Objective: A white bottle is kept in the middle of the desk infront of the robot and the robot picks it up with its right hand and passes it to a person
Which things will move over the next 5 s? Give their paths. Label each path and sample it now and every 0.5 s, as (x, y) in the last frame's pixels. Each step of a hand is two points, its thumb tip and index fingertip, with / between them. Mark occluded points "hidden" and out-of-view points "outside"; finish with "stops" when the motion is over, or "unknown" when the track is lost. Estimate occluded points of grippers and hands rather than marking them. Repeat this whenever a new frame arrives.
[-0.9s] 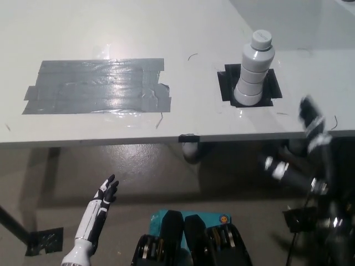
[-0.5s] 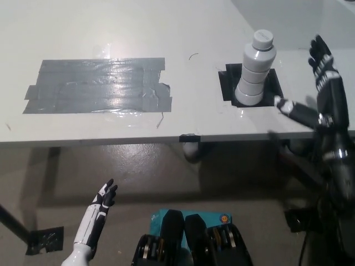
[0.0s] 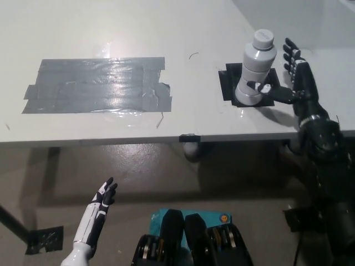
white bottle: (255, 69) (252, 66) (245, 62) (243, 64) (218, 57) (190, 58) (179, 67) hidden hidden hidden hidden
left robot hand: (116, 184)/(112, 178) (117, 180)/(113, 174) (118, 173)/(113, 167) (116, 172)/(112, 166) (116, 176)/(111, 170) (115, 175)/(111, 169) (116, 174)/(112, 168) (116, 174)/(112, 168) (118, 185)/(112, 170) (120, 189)/(113, 172) (121, 184)/(112, 168)
right robot hand: (247, 84)/(287, 38) (233, 82)/(253, 52) (230, 76)/(239, 54) (228, 75)/(236, 58) (203, 67)/(211, 51) (176, 69)/(183, 53) (166, 80)/(173, 62) (157, 87)/(171, 53) (185, 98)/(205, 51) (233, 154)/(254, 95) (237, 188)/(261, 139)
human hand: outside outside outside outside (207, 12)/(186, 35) (191, 24)/(173, 33) (181, 35)/(165, 42) outside outside outside outside

